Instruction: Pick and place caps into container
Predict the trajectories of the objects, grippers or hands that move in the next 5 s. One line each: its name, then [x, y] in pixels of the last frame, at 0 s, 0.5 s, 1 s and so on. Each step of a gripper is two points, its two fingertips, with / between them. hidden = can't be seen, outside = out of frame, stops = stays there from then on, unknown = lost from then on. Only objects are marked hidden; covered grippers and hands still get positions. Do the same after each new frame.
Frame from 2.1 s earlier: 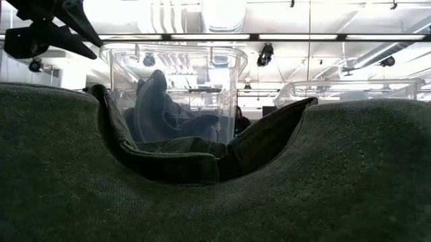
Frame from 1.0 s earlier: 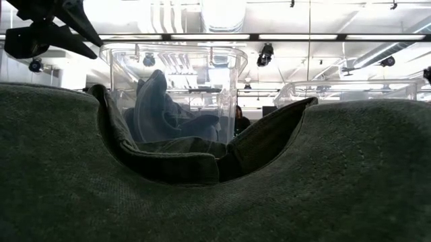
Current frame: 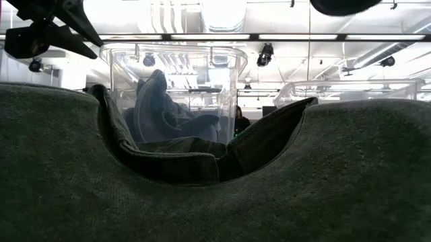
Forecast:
navy baseball cap: [344, 5] hidden hidden hidden hidden hidden hidden [232, 19] [213, 16] [197, 17] [197, 17]
robot's left gripper: [96, 55]/[102, 46] [96, 55]/[102, 46] [96, 55]/[102, 47] [96, 55]/[102, 47] [96, 55]/[102, 47] [96, 55]/[103, 46] [107, 50]/[113, 41] outside outside outside outside
robot's right gripper: outside outside outside outside outside outside outside [260, 2]/[260, 2] outside outside outside

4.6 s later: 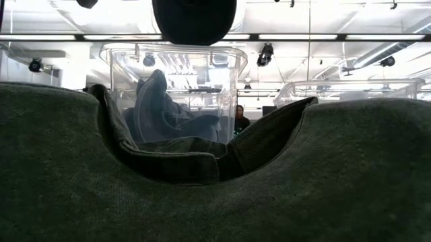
navy baseball cap: [195, 17] [197, 17] [195, 16] [186, 13] [182, 13] [179, 10] hidden hidden [188, 17] [190, 42] [187, 60]
robot's left gripper: outside outside outside outside outside [152, 2]/[152, 2] outside outside [178, 7]/[178, 7] [170, 27]/[170, 27] [161, 51]/[161, 51]
robot's right gripper: outside outside outside outside outside outside outside outside/[311, 4] [317, 11]/[318, 17] stops

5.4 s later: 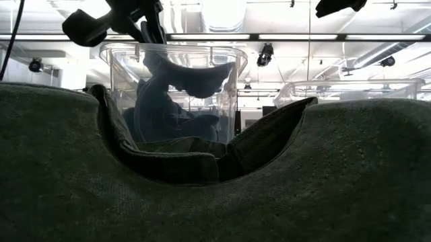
navy baseball cap: [188, 71] [188, 73] [182, 74] [178, 85] [175, 96] [172, 105] [171, 110] stops
robot's left gripper: [162, 59]/[166, 57] [160, 61]/[166, 58] [157, 63]/[172, 54] [153, 21]/[167, 7] [173, 26]/[188, 12] [146, 67]/[161, 62] [154, 91]/[168, 88] [167, 102]/[180, 100] [170, 86]/[183, 82] [170, 65]/[184, 59] [152, 100]/[165, 99]

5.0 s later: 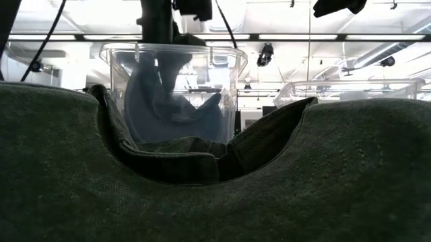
robot's left gripper: [152, 100]/[165, 99] [168, 117]/[182, 116] [177, 85]/[191, 81] [167, 33]/[180, 26] [132, 37]/[143, 31] [123, 37]/[133, 32] [123, 34]/[134, 30] [123, 33]/[134, 29] [123, 32]/[133, 29] [119, 42]/[130, 41] [118, 45]/[128, 44]
robot's right gripper: [315, 11]/[316, 16] [315, 11]/[316, 16] [316, 12]/[316, 17] outside/[307, 3] outside/[275, 2] [259, 33]/[262, 36] [271, 71]/[273, 74] [271, 98]/[276, 104] [267, 100]/[275, 107] [258, 86]/[265, 94] [266, 20]/[273, 30]

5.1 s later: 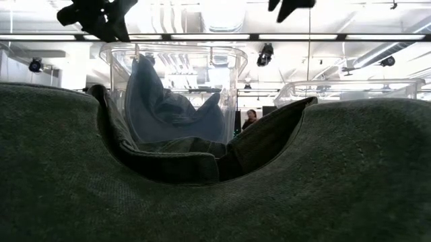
clear plastic bin: [348, 121] [348, 121] [348, 121] [348, 121] [348, 121] [348, 121] [348, 121] [353, 122] [357, 122] stops
robot's left gripper: [118, 45]/[128, 44] [118, 49]/[128, 47] [119, 48]/[128, 45] [120, 36]/[128, 34] [112, 27]/[119, 24] [109, 26]/[115, 23] stops
robot's right gripper: [273, 12]/[280, 23] [308, 24]/[311, 35] [303, 53]/[321, 67] [262, 83]/[282, 100] [245, 125]/[264, 141] [252, 124]/[270, 137] [270, 104]/[287, 114] [268, 107]/[283, 116] [289, 110]/[305, 118] [277, 108]/[291, 118] [278, 117]/[293, 127]

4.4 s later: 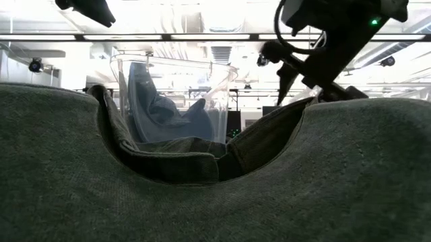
navy baseball cap: [166, 114] [166, 114] [166, 114] [166, 114] [157, 113] stops
olive baseball cap: hidden hidden hidden hidden hidden [247, 86] [244, 34] [262, 15] [284, 9] [306, 6] [330, 21]
clear plastic bin: [174, 109] [174, 109] [174, 109] [174, 109] [160, 108] [156, 108] stops
robot's left gripper: [109, 25]/[114, 21] [109, 25]/[114, 22] [109, 25]/[113, 22] [109, 25]/[114, 22] [109, 25]/[113, 22] [109, 25]/[113, 22] [109, 25]/[113, 22] [109, 25]/[113, 21] [114, 22]/[120, 16] [128, 22]/[135, 15] [138, 23]/[144, 15]
robot's right gripper: [279, 105]/[293, 115] [278, 116]/[293, 126] [276, 123]/[290, 132] [272, 129]/[286, 137] [266, 148]/[270, 151] [257, 99]/[257, 99] [258, 18]/[258, 18] outside outside outside [360, 13]/[360, 13]

